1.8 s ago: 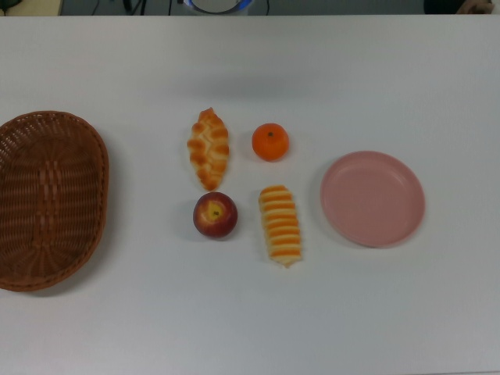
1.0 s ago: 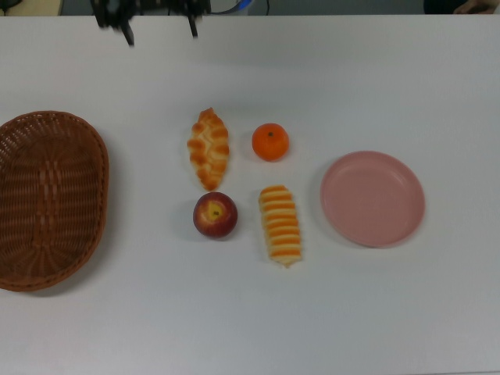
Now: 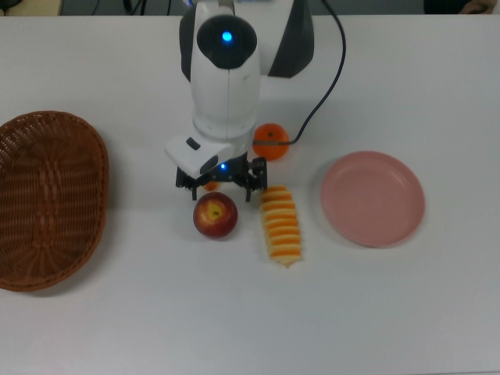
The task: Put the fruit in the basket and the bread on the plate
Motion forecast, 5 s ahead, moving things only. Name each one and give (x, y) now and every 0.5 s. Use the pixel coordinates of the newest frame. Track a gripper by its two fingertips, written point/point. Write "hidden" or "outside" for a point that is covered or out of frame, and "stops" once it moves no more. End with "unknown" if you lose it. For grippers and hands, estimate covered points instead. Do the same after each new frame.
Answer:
red apple: (215, 215) (212, 217) (191, 215) (72, 179) (22, 179) (29, 197) (41, 200) stops
gripper: (197, 196)/(246, 197) (192, 215)/(234, 219) (170, 211)/(215, 218) (58, 155)/(105, 175) outside/(31, 183) (10, 180)/(47, 204) (11, 175)/(55, 201) (174, 179)/(225, 192) (250, 195)/(298, 200) (262, 205)/(302, 208) (269, 210)/(286, 211)

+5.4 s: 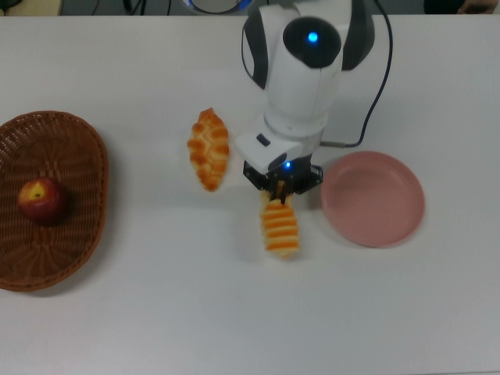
striped bread roll: (279, 217) (354, 184) (360, 196) (355, 196) stops
orange: hidden (270, 142) (270, 142) (270, 142) (270, 142) (270, 142) (270, 142) (271, 143) (260, 137) (202, 125) (121, 134)
gripper: (274, 199)/(281, 200) (344, 163)/(351, 163) (354, 177)/(360, 178) (339, 177)/(371, 178) (292, 132)/(343, 137) (242, 103)/(291, 101) (244, 129)/(288, 126) (252, 136)/(292, 134) (250, 136)/(284, 135) (192, 113)/(234, 118) (93, 115)/(136, 123)

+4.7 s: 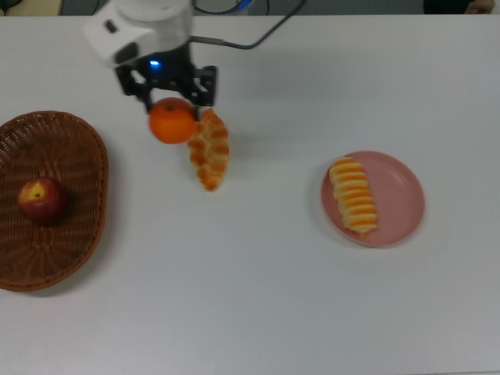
red apple: (43, 200) (43, 200) (43, 200) (38, 209) stops
orange: (173, 120) (92, 142) (35, 156) (66, 172) (77, 180) stops
braided bread: (209, 149) (209, 149) (209, 149) (209, 149) (209, 149) (209, 149) (202, 147) (194, 148) (216, 142) (303, 141) (358, 167)
gripper: (156, 111)/(199, 117) (60, 126)/(102, 134) (18, 144)/(58, 152) (17, 137)/(68, 146) (147, 149)/(198, 150) (206, 149)/(251, 146) (187, 150)/(229, 147) (181, 150)/(206, 150) (212, 143)/(223, 144) (294, 144)/(305, 145) (354, 177)/(365, 179)

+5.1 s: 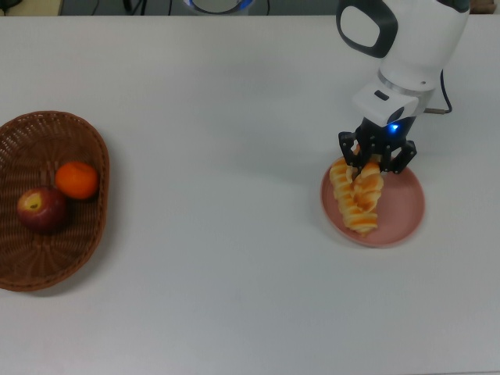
braided bread: (370, 173) (373, 175) (386, 191) stops
gripper: (356, 180)/(367, 181) (358, 179)/(376, 181) (369, 166)/(414, 173) (365, 137)/(420, 148) (249, 50)/(307, 62) (175, 11)/(234, 16) (155, 3)/(212, 7) outside (137, 11)/(195, 16) (125, 21)/(185, 26) (119, 19)/(180, 24)

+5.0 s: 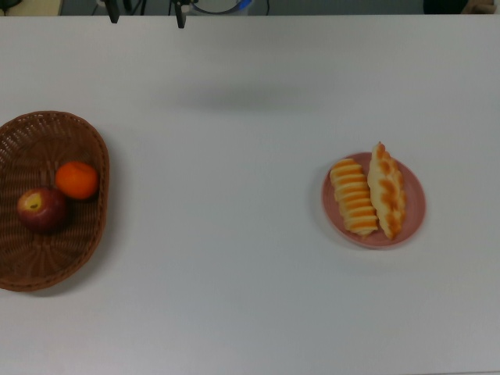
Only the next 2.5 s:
gripper: (119, 19)/(180, 24) (119, 23)/(180, 28) (126, 29)/(187, 33) (129, 31)/(190, 35) stops

